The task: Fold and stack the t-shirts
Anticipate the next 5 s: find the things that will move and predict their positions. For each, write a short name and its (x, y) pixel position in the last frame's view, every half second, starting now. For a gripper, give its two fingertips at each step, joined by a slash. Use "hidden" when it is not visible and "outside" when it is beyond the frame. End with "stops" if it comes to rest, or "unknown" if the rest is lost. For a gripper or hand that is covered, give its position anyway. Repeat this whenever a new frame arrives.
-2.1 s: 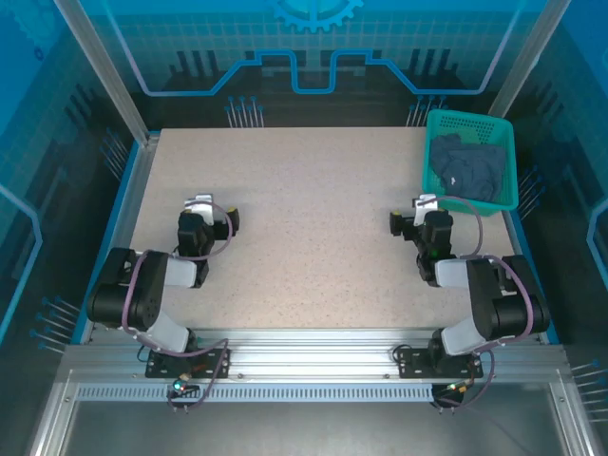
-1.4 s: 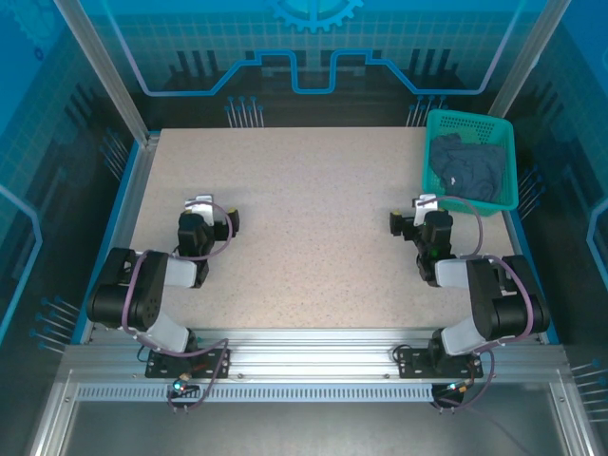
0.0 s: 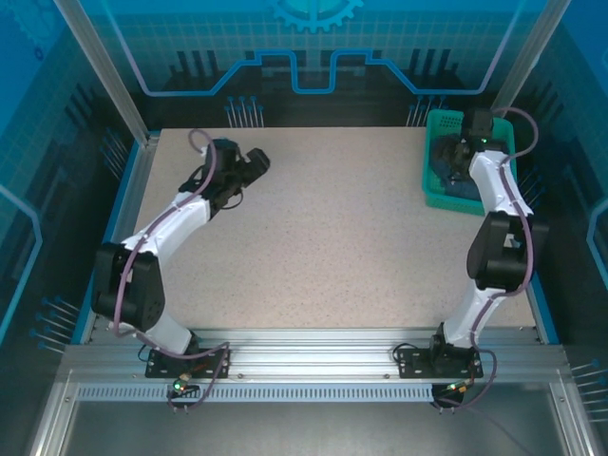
dark blue t-shirt: (466, 167) (466, 167) (465, 168) (457, 162) (440, 139) (337, 163) (321, 221) (321, 221) (321, 221) (319, 218) (312, 200)
robot's left gripper: (238, 179)/(261, 161) (267, 188)/(288, 175) (267, 189)/(286, 176) (269, 186)/(287, 175) (263, 186)/(281, 175) (212, 173)/(234, 159) (219, 211)/(241, 200) (260, 261)/(285, 257) (253, 274)/(282, 269) (271, 249)/(272, 249) (249, 205)/(250, 204)
robot's right gripper: (440, 157)/(464, 172) (445, 174)/(462, 189) (453, 183)/(454, 183) (465, 155)/(465, 155) (421, 82)/(421, 82) (296, 128)/(296, 128) (259, 233)/(274, 229) (376, 218)/(393, 223) (383, 232)/(400, 237) (391, 227)/(391, 227) (397, 186)/(397, 186)

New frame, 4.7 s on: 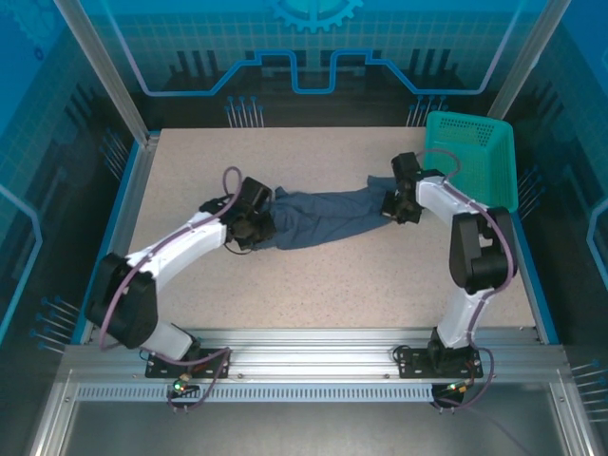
dark blue t-shirt: (318, 217) (308, 189) (320, 217) (337, 239) (345, 246) (344, 246) (343, 246) (328, 228) (307, 210) (300, 205) (300, 205)
robot's left gripper: (265, 235)/(266, 235) (244, 191)/(245, 190) (217, 194)/(220, 191) (220, 150)/(221, 150) (270, 199)/(285, 193) (288, 264)/(308, 273) (288, 255)/(288, 255) (267, 193)/(267, 193) (222, 161)/(237, 154) (192, 247)/(206, 234) (196, 248)/(209, 236)
robot's right gripper: (393, 218)/(393, 218) (403, 166)/(403, 166) (426, 174)/(426, 174) (386, 157)/(386, 157) (368, 174)/(382, 179) (377, 221)/(393, 225) (383, 219)/(397, 224) (382, 220)/(395, 224) (374, 221)/(386, 225) (376, 231)/(392, 236) (382, 239)/(398, 244)

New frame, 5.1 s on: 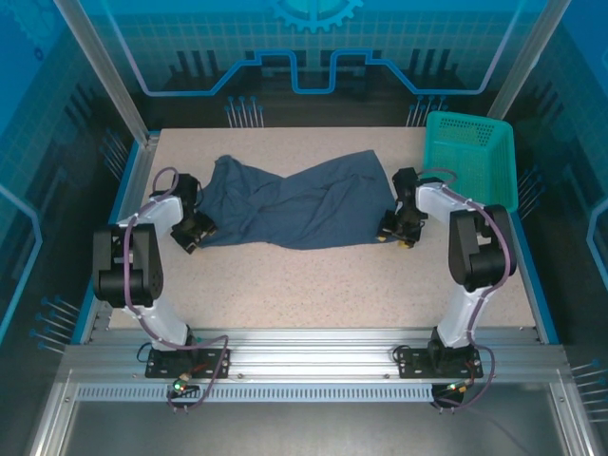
dark blue t-shirt: (300, 205) (300, 204) (300, 202) (297, 206) (294, 209) (295, 209) (295, 209) (295, 209) (296, 209) (297, 214) (299, 226)
robot's left gripper: (195, 248)/(208, 236) (203, 238)/(203, 238) (200, 227)/(201, 227) (197, 236)/(197, 235) (204, 210)/(210, 206) (205, 256)/(218, 248) (214, 256)/(223, 250) (218, 255)/(226, 250) (227, 249)/(230, 248) (204, 248)/(205, 248) (185, 260)/(186, 260)
robot's right gripper: (383, 240)/(398, 245) (390, 236)/(390, 236) (398, 213)/(398, 213) (403, 211)/(403, 211) (395, 226)/(395, 226) (391, 234)/(391, 234) (391, 234)/(391, 234) (391, 234)/(391, 234) (391, 235)/(391, 235) (395, 236)/(395, 236) (396, 264)/(399, 265)

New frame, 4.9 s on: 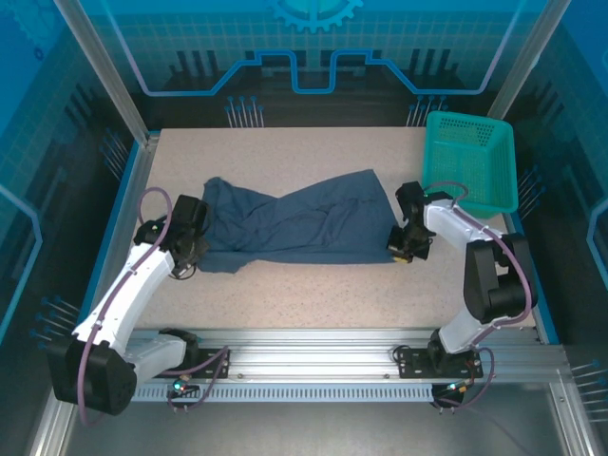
dark blue t-shirt: (299, 225) (299, 229) (296, 230) (279, 210) (274, 167) (265, 180) (271, 183) (282, 180) (290, 183) (294, 198) (298, 212)
robot's left gripper: (185, 257)/(186, 257) (185, 263)/(186, 262) (187, 261)/(187, 261) (191, 200)/(191, 200) (143, 123)/(144, 122) (125, 37)/(125, 37) (158, 14)/(159, 13) (129, 45)/(130, 44) (218, 285)/(219, 285) (228, 272)/(228, 272) (222, 284)/(223, 283)
robot's right gripper: (399, 260)/(399, 260) (392, 258)/(409, 265) (390, 263)/(400, 267) (383, 192)/(383, 192) (408, 122)/(408, 122) (399, 112)/(399, 112) (389, 72)/(389, 72) (404, 97)/(404, 97) (385, 246)/(385, 246) (403, 258)/(403, 258) (415, 268)/(415, 268)

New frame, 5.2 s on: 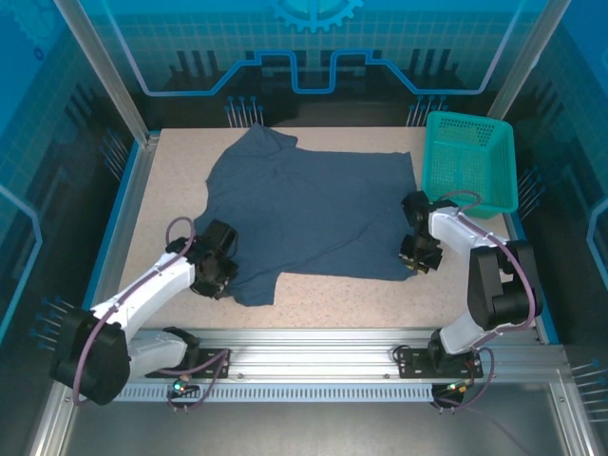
dark blue t-shirt: (299, 215) (299, 218) (299, 218) (293, 220) (286, 222) (281, 217) (278, 208) stops
robot's left gripper: (220, 290)/(228, 280) (224, 185)/(228, 180) (224, 172)/(225, 171) (191, 194)/(196, 187) (218, 191)/(222, 185) (229, 177)/(232, 172) (218, 172)/(226, 160) (211, 281)/(221, 270) (216, 309)/(227, 298) (223, 305)/(224, 304) (206, 301)/(206, 301)
robot's right gripper: (414, 268)/(419, 270) (387, 229)/(398, 232) (363, 207)/(373, 210) (359, 202)/(368, 205) (357, 197)/(365, 200) (357, 193)/(365, 196) (353, 180)/(363, 184) (368, 200)/(380, 206) (372, 224)/(384, 230) (391, 233)/(403, 240) (400, 249)/(411, 257)

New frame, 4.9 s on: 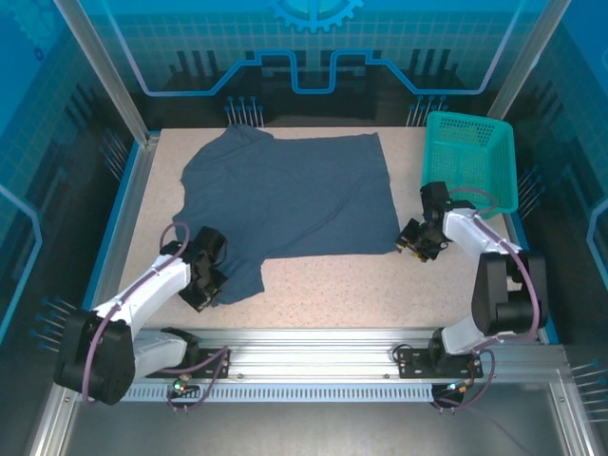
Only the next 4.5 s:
dark blue t-shirt: (276, 205) (276, 206) (276, 208) (278, 214) (280, 221) (283, 222) (284, 215) (284, 207) (284, 203) (284, 202)
robot's left gripper: (210, 300)/(210, 299) (203, 301)/(203, 301) (204, 299)/(204, 298) (204, 289)/(204, 288) (200, 310)/(201, 309) (212, 244)/(213, 244) (214, 204)/(214, 204) (210, 199)/(211, 199) (209, 199)/(209, 198) (214, 194)/(215, 194)
robot's right gripper: (401, 247)/(412, 255) (392, 251)/(403, 257) (394, 258)/(401, 263) (398, 254)/(398, 254) (409, 285)/(409, 285) (404, 257)/(404, 257) (402, 229)/(402, 229) (400, 223)/(400, 223) (400, 219)/(400, 219) (399, 215)/(399, 215)

